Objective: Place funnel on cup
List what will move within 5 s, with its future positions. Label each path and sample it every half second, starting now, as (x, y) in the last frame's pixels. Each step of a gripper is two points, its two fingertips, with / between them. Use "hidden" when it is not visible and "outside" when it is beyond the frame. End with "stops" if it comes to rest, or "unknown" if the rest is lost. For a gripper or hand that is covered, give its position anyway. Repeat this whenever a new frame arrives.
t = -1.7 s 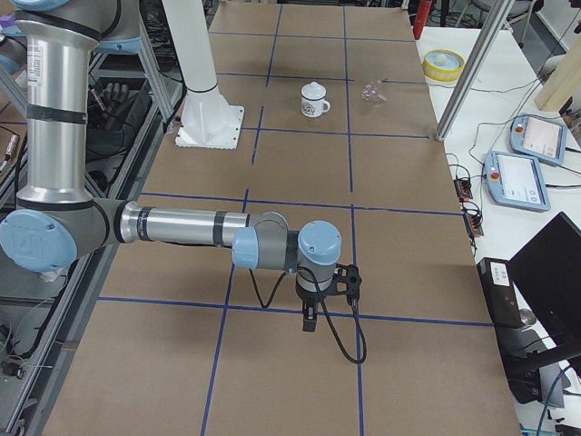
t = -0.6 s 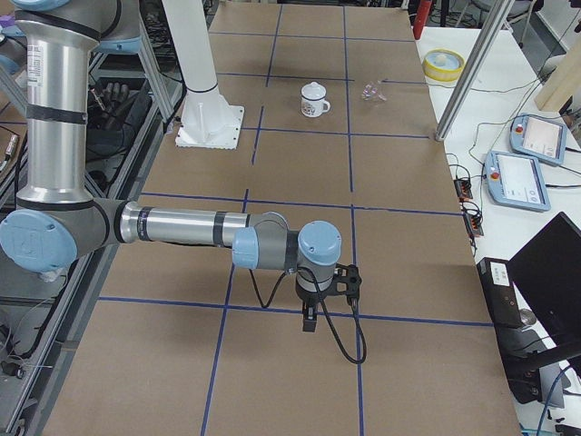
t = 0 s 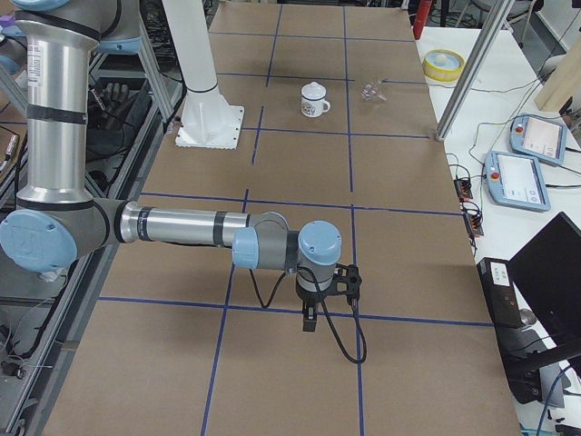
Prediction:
robot's left gripper: outside outside outside/(346, 7) (336, 29)/(336, 38) (323, 53)/(322, 64) (314, 71)/(314, 83) (314, 79)/(314, 89) (313, 83)/(313, 91) stops

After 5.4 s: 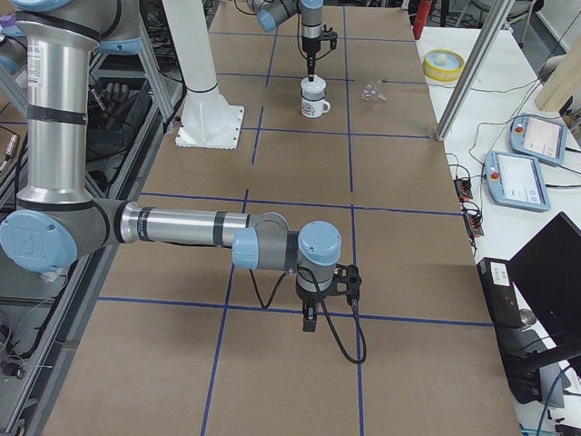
white cup lid: (313, 84) (316, 65) (317, 69) (317, 75) (318, 80) (320, 84) stops
clear funnel: (372, 93) (372, 93) (372, 93) (372, 93) (372, 93) (372, 93) (372, 93) (372, 93) (372, 93) (372, 93) (371, 81)
robot's left gripper: (310, 79)/(310, 84) (313, 60)/(313, 64) (313, 64)/(313, 68) (315, 74)/(315, 78) (316, 74)/(316, 82) (321, 69)/(323, 79) (341, 65)/(349, 71) (363, 74)/(377, 75) (362, 85)/(376, 86) (364, 91)/(377, 92) (369, 93)/(375, 94)

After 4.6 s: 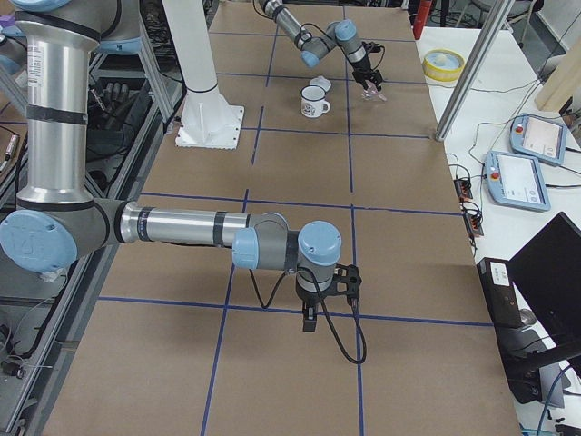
clear funnel: (372, 93) (370, 79) (369, 66) (359, 51) (343, 44) (327, 54) (314, 64) (310, 74) (311, 80) (312, 87) (312, 90)
robot's left gripper: (364, 91)/(377, 93) (371, 93)/(374, 94) (376, 74)/(377, 74) (362, 50)/(364, 50) (347, 45)/(349, 45) (324, 62)/(325, 63) (314, 68)/(314, 69) (307, 83)/(307, 84) (304, 88)/(304, 90) (305, 90)/(305, 92) (306, 85)/(306, 97)

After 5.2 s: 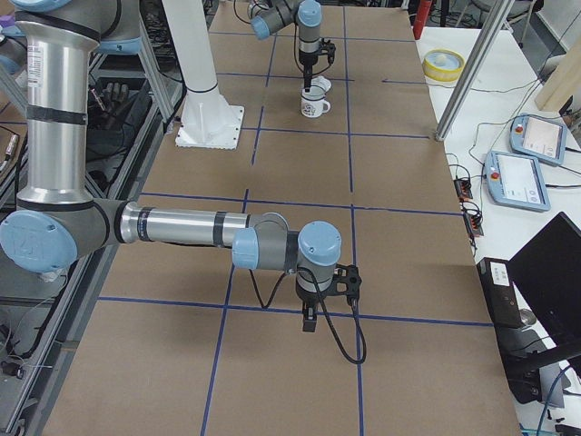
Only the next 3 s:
robot's left gripper: (306, 79)/(306, 93) (324, 53)/(325, 63) (343, 10)/(342, 20) outside outside/(327, 2) stops

